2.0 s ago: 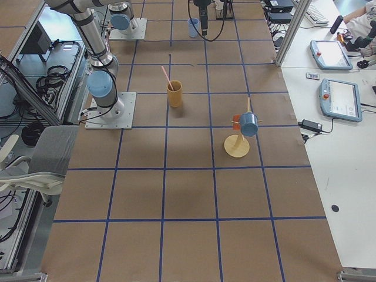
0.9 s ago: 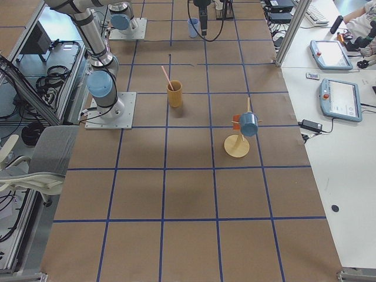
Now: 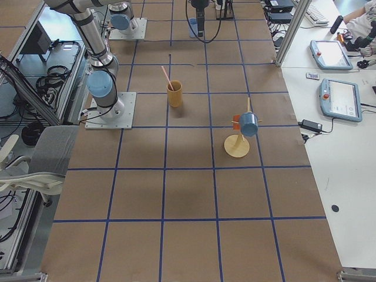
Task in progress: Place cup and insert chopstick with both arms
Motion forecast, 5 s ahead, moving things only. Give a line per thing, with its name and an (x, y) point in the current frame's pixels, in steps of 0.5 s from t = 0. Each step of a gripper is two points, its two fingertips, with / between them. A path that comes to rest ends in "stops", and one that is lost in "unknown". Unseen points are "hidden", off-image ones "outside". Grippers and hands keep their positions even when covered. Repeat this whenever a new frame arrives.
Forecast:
light blue cup: (193, 28) (193, 28) (193, 28) (194, 28) (201, 29) (209, 30) (219, 46) (222, 56) stops
pink chopstick: (170, 84) (170, 84) (170, 84) (170, 84) (170, 84) (170, 84) (171, 85) (170, 86) (172, 86) (175, 84) (178, 76)
robot's left gripper: outside (197, 5)/(197, 13) (193, 22)/(194, 29) (194, 26)/(194, 29) (198, 25)/(198, 25) (210, 29)/(210, 30) (219, 47)/(219, 47) (222, 56)/(222, 57) (224, 52)/(224, 57) (224, 25)/(225, 34) outside/(214, 7)
robot's right gripper: (200, 25)/(201, 37) (199, 26)/(199, 37) (188, 32)/(186, 43) (176, 48)/(169, 56) (171, 62)/(162, 68) (169, 68)/(160, 74) (166, 72)/(162, 75) (164, 73)/(163, 74) (167, 73)/(166, 74) (170, 71)/(169, 72) (172, 64)/(171, 65)

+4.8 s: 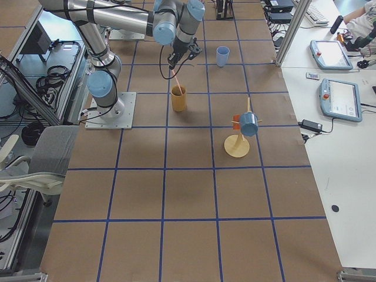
pink chopstick: (177, 83) (180, 66) (182, 50) (194, 38) (210, 29) (220, 25) (220, 30) (220, 35) (219, 39) (218, 44) (217, 48)
robot's left gripper: (218, 9)/(219, 17) outside/(206, 0) outside stops
robot's right gripper: (171, 68)/(171, 69) (173, 56)/(172, 57) (175, 33)/(174, 34) (181, 16)/(180, 17) (203, 5)/(202, 6) (217, 10)/(215, 10) (217, 16)/(215, 16) (216, 18)/(215, 19) (216, 24)/(215, 24) (215, 27)/(214, 28) (214, 30)/(213, 31)

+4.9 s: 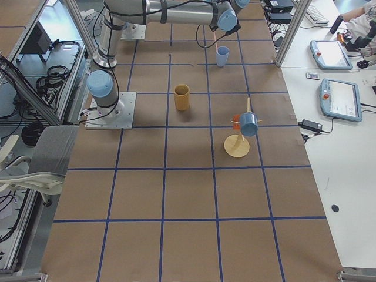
robot's right gripper: (214, 30)/(213, 31) (214, 31)/(212, 32) (221, 28)/(214, 33) (227, 23)/(220, 31) (223, 21)/(221, 33) (220, 22)/(222, 34) (221, 25)/(223, 38) (218, 25)/(222, 37) (210, 29)/(213, 40) (208, 29)/(210, 41) (208, 27)/(210, 39)

